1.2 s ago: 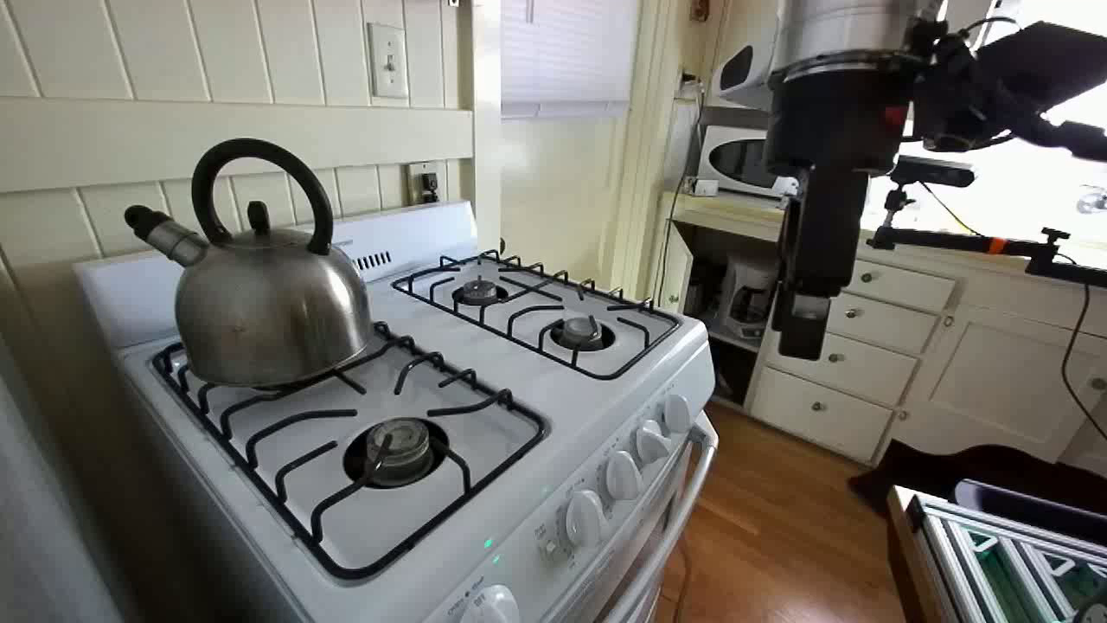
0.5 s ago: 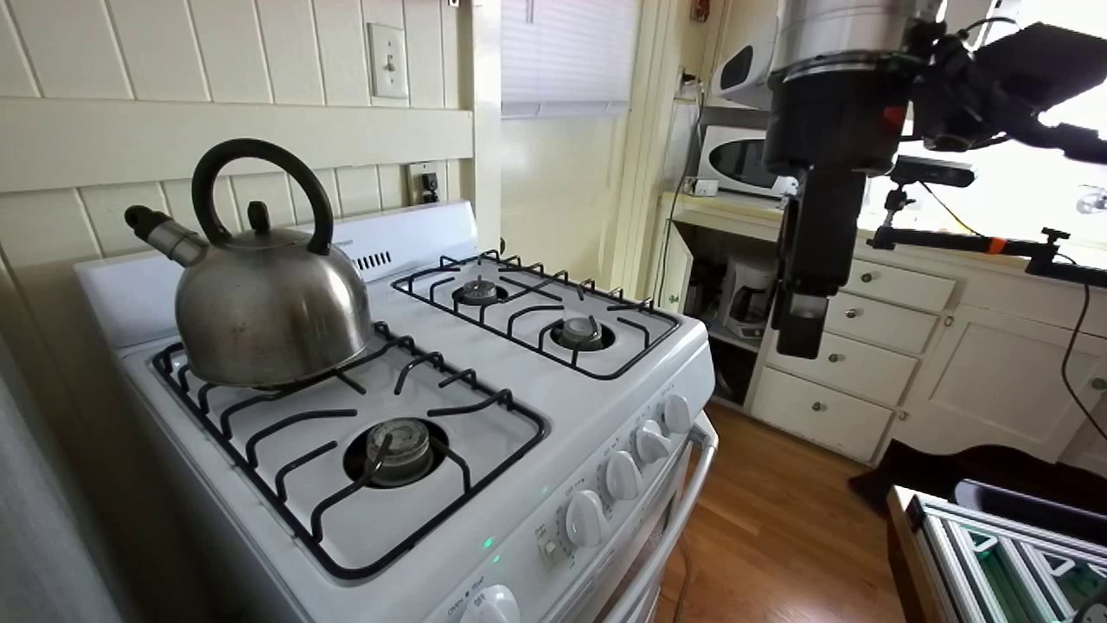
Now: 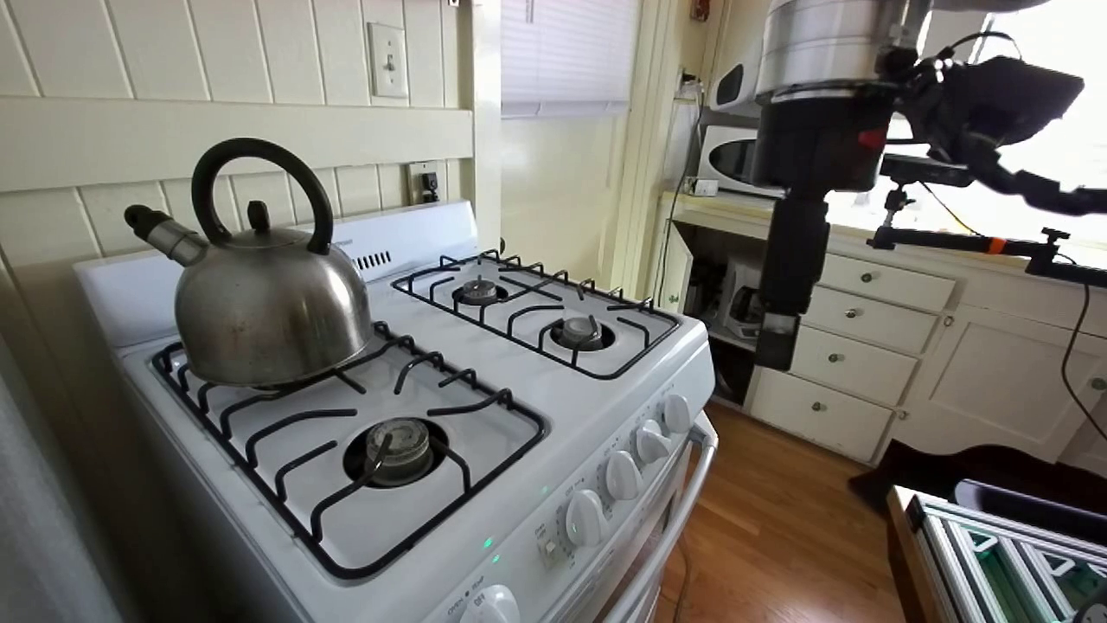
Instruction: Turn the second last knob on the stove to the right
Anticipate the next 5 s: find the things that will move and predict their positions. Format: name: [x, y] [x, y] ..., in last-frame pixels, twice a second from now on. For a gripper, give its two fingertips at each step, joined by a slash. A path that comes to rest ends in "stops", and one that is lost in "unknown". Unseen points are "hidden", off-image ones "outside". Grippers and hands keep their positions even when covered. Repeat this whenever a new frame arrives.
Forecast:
gripper: [781, 335]/[772, 365] [778, 356]/[741, 401] [767, 392]/[717, 442] [739, 407]/[688, 461] [714, 411]/[662, 462] [692, 413]/[641, 460] [682, 420]/[642, 456] [682, 412]/[638, 450] [659, 432]/[640, 447] stops

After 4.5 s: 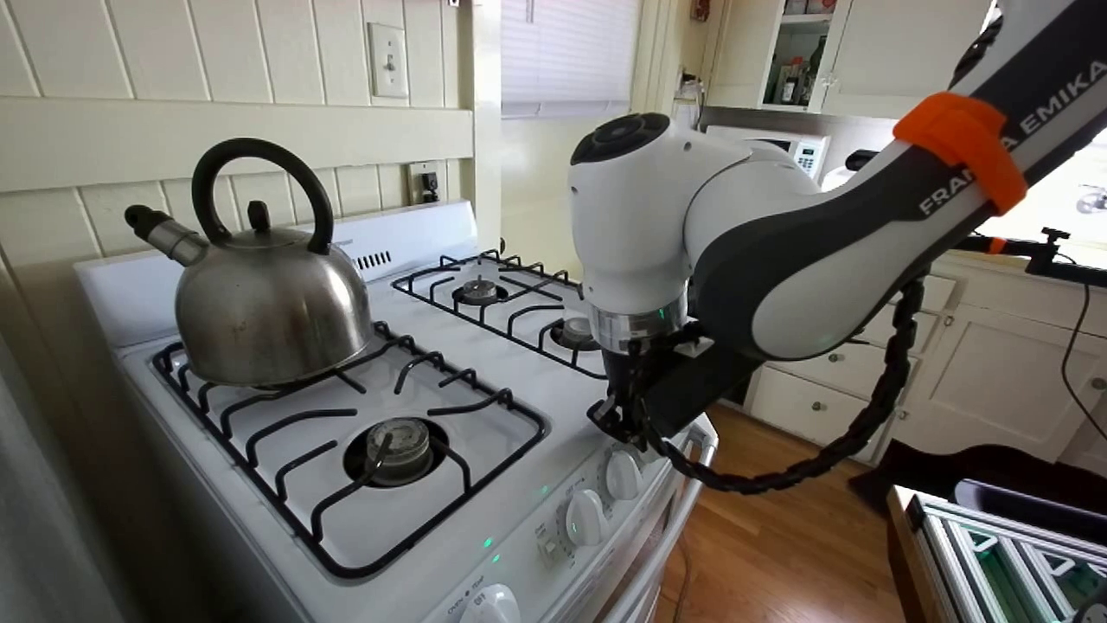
gripper: [657, 431]/[641, 444] [658, 431]/[641, 442] [661, 429]/[642, 438] [663, 430]/[643, 437] [665, 425]/[644, 430] [669, 421]/[648, 425] [668, 423]/[647, 427] [664, 426]/[644, 431] [667, 424]/[648, 428] [697, 405]/[680, 411] [697, 379]/[682, 386]

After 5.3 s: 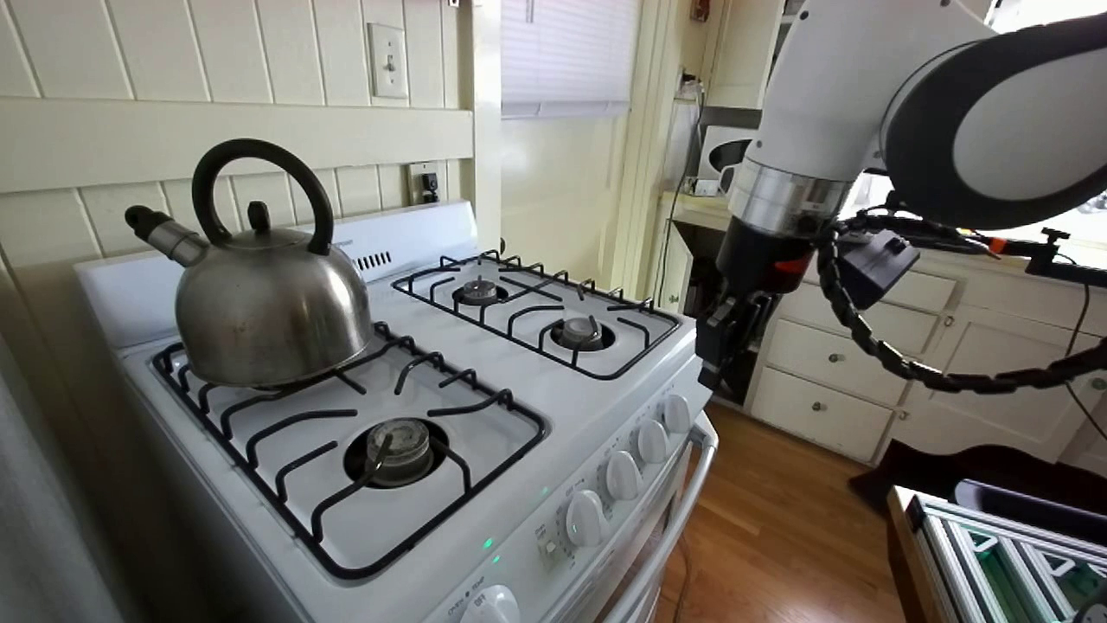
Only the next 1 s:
gripper: [720, 375]/[707, 385] [774, 346]/[754, 380] [795, 333]/[782, 375]

